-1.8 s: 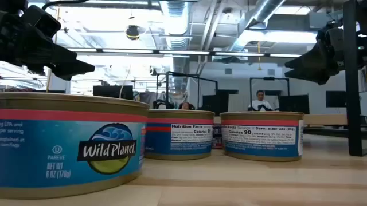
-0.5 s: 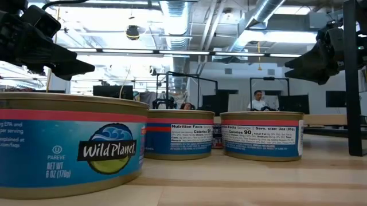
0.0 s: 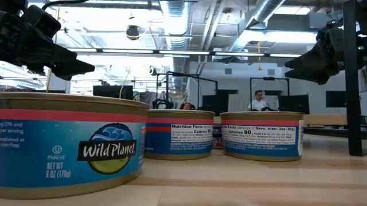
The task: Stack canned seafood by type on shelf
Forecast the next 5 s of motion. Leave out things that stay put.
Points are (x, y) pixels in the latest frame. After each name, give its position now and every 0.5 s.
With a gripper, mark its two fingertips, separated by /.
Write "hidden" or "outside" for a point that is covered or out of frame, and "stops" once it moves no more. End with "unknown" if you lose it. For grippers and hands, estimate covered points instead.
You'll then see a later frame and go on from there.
robot's left gripper: (91, 81)/(76, 74) (91, 81)/(76, 74) (91, 81)/(76, 74) (97, 62)/(85, 56) (98, 63)/(89, 51) (95, 72)/(86, 60) (96, 62)/(90, 51) (100, 55)/(93, 41) (84, 41)/(59, 18) (70, 24)/outside (56, 50)/(10, 26)
robot's right gripper: (285, 67)/(285, 75) (285, 67)/(285, 75) (285, 67)/(285, 75) (285, 67)/(285, 75) (284, 62)/(285, 74) (284, 64)/(286, 78) (271, 50)/(272, 62) (213, 42)/(216, 53) (165, 24)/(170, 39) (134, 24)/(143, 42) (98, 29)/(119, 47)

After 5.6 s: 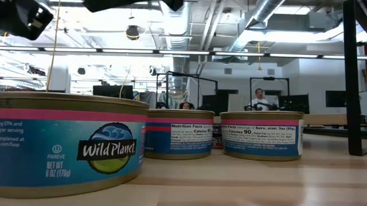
blue Wild Planet salmon can: (64, 145) (64, 145) (64, 145) (63, 144) (58, 138) (53, 133) stops
blue Wild Planet salmon can: (177, 134) (177, 134) (177, 134) (178, 134) (180, 134) (182, 133) (183, 133) (183, 133) (177, 133) (169, 133) (175, 134)
robot's left gripper: (26, 33)/outside (17, 33)/outside (17, 36)/outside (18, 28)/outside (46, 31)/outside (23, 49)/outside (29, 47)/outside (30, 47)/outside (34, 46)/outside (38, 45)/outside (38, 45)/outside
robot's right gripper: outside/(92, 15) (80, 38)/(108, 65) (97, 84)/(107, 74) (89, 89)/(92, 70) (100, 131)/(105, 109) (115, 86)/(122, 79) (163, 92)/(161, 88) (176, 122)/(172, 115) (174, 133)/(171, 127) (174, 134)/(172, 129) (184, 127)/(181, 122)

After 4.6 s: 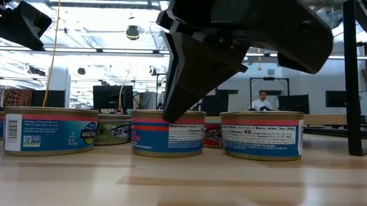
blue Wild Planet salmon can: (168, 133) (177, 134) (174, 133) (161, 130) (156, 129) (155, 129) (153, 129) (154, 124) (159, 115) (163, 116) (164, 116)
robot's left gripper: (38, 45)/outside (38, 45)/outside (39, 45)/outside (39, 45)/outside (42, 45)/outside (40, 45)/outside (41, 45)/outside (41, 45)/outside (41, 45)/outside (37, 46)/outside (60, 47)/(23, 31)
robot's right gripper: (176, 134)/(173, 130) (190, 125)/(186, 119) (186, 114)/(186, 113) (157, 112)/(157, 112) (161, 115)/(161, 114) (166, 122)/(164, 110) (165, 133)/(162, 122) (162, 131)/(161, 131) (166, 145)/(166, 143) (158, 127)/(157, 124) (150, 87)/(151, 79)

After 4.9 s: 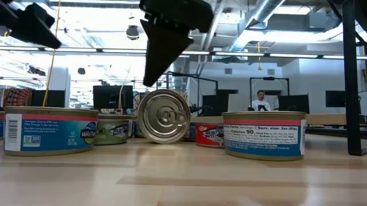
blue Wild Planet salmon can: (164, 116) (164, 116) (164, 116) (164, 116) (164, 116) (164, 108) (164, 87) (169, 68) (188, 73) (203, 82) (210, 91)
robot's left gripper: (59, 44)/(21, 26) (80, 49)/(42, 38) (102, 45)/(78, 36) (106, 67)/(89, 61) (111, 68)/(102, 65) (110, 56)/(100, 51) (108, 49)/(96, 40) (103, 60)/(88, 50) (98, 62)/(81, 50) (100, 61)/(84, 49) (99, 64)/(83, 52)
robot's right gripper: (149, 87)/(149, 81) (159, 88)/(158, 83) (160, 84)/(156, 85) (162, 85)/(157, 90) (158, 96)/(152, 100) (161, 109)/(156, 110) (163, 101)/(159, 102) (168, 61)/(167, 67) (187, 65)/(188, 73) (200, 72)/(204, 82) (206, 81)/(210, 92)

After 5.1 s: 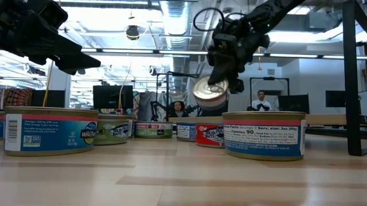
blue Wild Planet salmon can: (211, 93) (214, 97) (220, 101) (223, 102) (227, 104) (224, 109) stops
robot's left gripper: (99, 64)/(83, 52) (99, 64)/(83, 52) (99, 64)/(83, 52) (99, 64)/(83, 52) (99, 64)/(83, 52) (99, 64)/(83, 53) (97, 62)/(79, 49) (100, 61)/(87, 48) (106, 35)/(94, 15) (59, 66)/(26, 46) (4, 81)/outside
robot's right gripper: (209, 85)/(213, 96) (211, 88)/(217, 99) (215, 90)/(224, 103) (223, 97)/(231, 106) (226, 95)/(237, 109) (225, 95)/(237, 109) (239, 92)/(250, 103) (189, 57)/(200, 71) (145, 40)/(161, 56) (134, 40)/(152, 57) (130, 55)/(149, 69)

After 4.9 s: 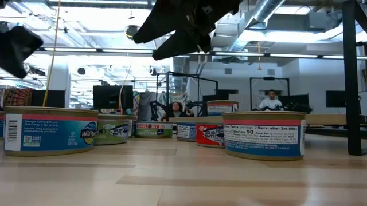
blue Wild Planet salmon can: (51, 131) (51, 131) (51, 131) (51, 131) (51, 131) (51, 131) (79, 131) (117, 131) (161, 130) stops
robot's left gripper: (17, 77)/outside outside outside (26, 66)/outside (26, 65)/outside (40, 69)/outside (38, 71)/outside (34, 72)/outside (41, 72)/outside stops
robot's right gripper: (134, 46)/(152, 61) (113, 71)/(136, 78) (173, 77)/(185, 79) (112, 32)/(136, 49) (73, 81)/(101, 89) (67, 102)/(96, 104) (87, 113)/(113, 111) (151, 110)/(165, 102) (157, 114)/(162, 96) (162, 131)/(163, 112) (162, 126)/(162, 126)

